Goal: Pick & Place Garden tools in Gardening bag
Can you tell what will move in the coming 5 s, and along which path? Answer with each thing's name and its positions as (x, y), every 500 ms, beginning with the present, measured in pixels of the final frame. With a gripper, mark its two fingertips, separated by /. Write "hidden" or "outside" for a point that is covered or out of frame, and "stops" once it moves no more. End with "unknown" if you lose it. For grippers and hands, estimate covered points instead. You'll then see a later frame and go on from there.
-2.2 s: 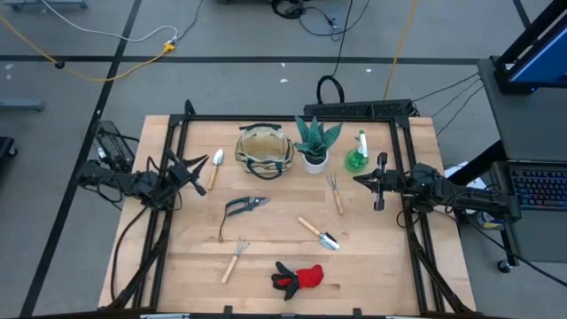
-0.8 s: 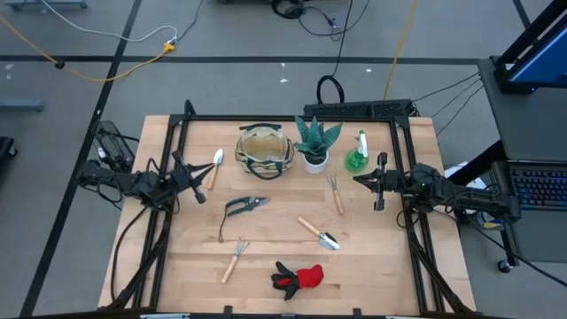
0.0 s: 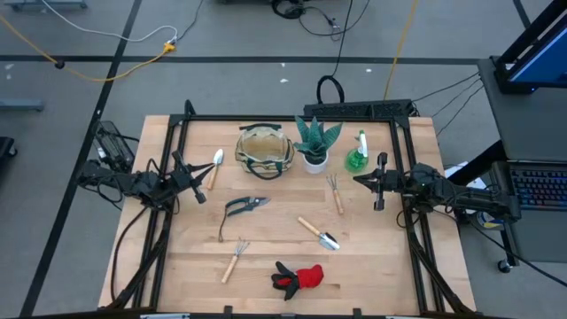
robot's left gripper: (214, 164)/(215, 166) (214, 164)/(215, 166) (214, 164)/(215, 166) (214, 164)/(215, 166) (214, 165)/(215, 167) (213, 163)/(214, 165) (209, 158)/(210, 159) (205, 152)/(206, 153) stops
robot's right gripper: (354, 179)/(354, 179) (354, 179)/(354, 179) (354, 179)/(354, 179) (354, 179)/(354, 179) (354, 179)/(354, 179) (354, 179)/(354, 179) (354, 179)/(354, 179) (354, 178)/(354, 178) (360, 169)/(360, 169) (358, 165)/(358, 165) (354, 171)/(355, 166)

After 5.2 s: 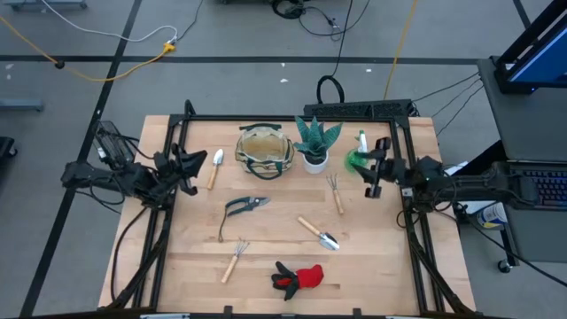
green spray bottle: (358, 154) (358, 154) (358, 154) (358, 154) (356, 152) (343, 144) (330, 135) (316, 135) (302, 141) (288, 147) (283, 150)
robot's left gripper: (207, 152)/(207, 153) (217, 147)/(218, 148) (224, 147)/(225, 148) (219, 141)/(221, 142) (219, 141)/(221, 142) (220, 142)/(222, 144) (220, 143)/(222, 144) (221, 143)/(223, 144) (222, 143)/(223, 145) (223, 145)/(224, 147) (235, 159)/(236, 160)
robot's right gripper: (352, 161)/(354, 151) (348, 141)/(355, 132) (356, 140)/(364, 133) (361, 142)/(370, 137) (362, 142)/(367, 139) (364, 136)/(366, 134) (365, 121)/(367, 119) (303, 130)/(304, 127) (277, 134)/(277, 131) (280, 137)/(281, 134) (284, 142)/(284, 140)

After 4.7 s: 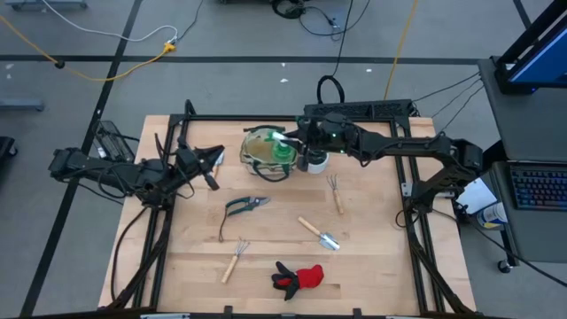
green spray bottle: (283, 149) (284, 150) (285, 152) (286, 152) (286, 152) (287, 154) (287, 154) (286, 158) (283, 168) stops
beige gardening bag with green handles: (268, 152) (270, 153) (272, 154) (273, 155) (272, 155) (274, 156) (275, 157) (275, 163) (273, 174) stops
robot's left gripper: (224, 146)/(225, 148) (246, 167)/(246, 169) (261, 152)/(262, 153) (263, 158)/(263, 160) (256, 157)/(256, 164) (261, 154)/(260, 162) (259, 160)/(258, 167) (258, 174)/(258, 175) (255, 189)/(255, 190) stops
robot's right gripper: (281, 138)/(282, 136) (284, 142)/(284, 140) (284, 143)/(284, 140) (284, 143)/(284, 140) (283, 143)/(284, 140) (284, 144)/(285, 141) (284, 144)/(285, 141) (284, 145)/(285, 142) (280, 156)/(281, 153) (282, 162)/(283, 160) (288, 161)/(289, 158)

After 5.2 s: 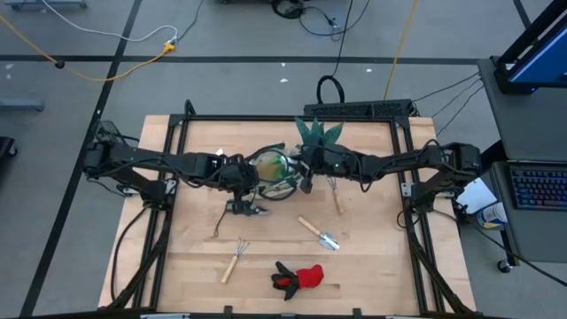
robot's left gripper: (253, 187)/(253, 188) (253, 185)/(254, 187) (257, 184)/(257, 187) (263, 186)/(263, 189) (272, 192)/(272, 195) (282, 238)/(282, 241) (301, 266)/(300, 269) (294, 280)/(293, 283) (297, 278)/(296, 281) stops
robot's right gripper: (287, 162)/(289, 156) (286, 164)/(289, 154) (288, 182)/(288, 172) (303, 208)/(301, 197) (306, 244)/(301, 234) (303, 230)/(300, 219) (303, 230)/(300, 219) (302, 229)/(299, 219) stops

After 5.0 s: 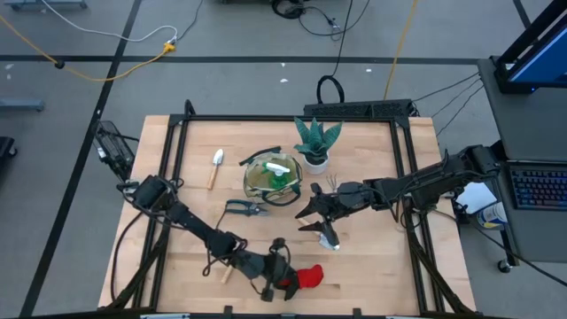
red and black glove: (298, 279) (298, 279) (298, 279) (298, 279) (298, 279) (297, 278) (297, 277) (297, 276) (287, 259) (274, 238) (263, 222)
robot's left gripper: (299, 274)/(298, 277) (297, 279)/(297, 282) (298, 279)/(297, 282) (300, 278)/(299, 282) (298, 283)/(297, 286) (295, 276)/(292, 287) (289, 269)/(286, 278) (290, 264)/(288, 275) (288, 271)/(288, 272) (273, 267)/(273, 267) (252, 212)/(252, 212)

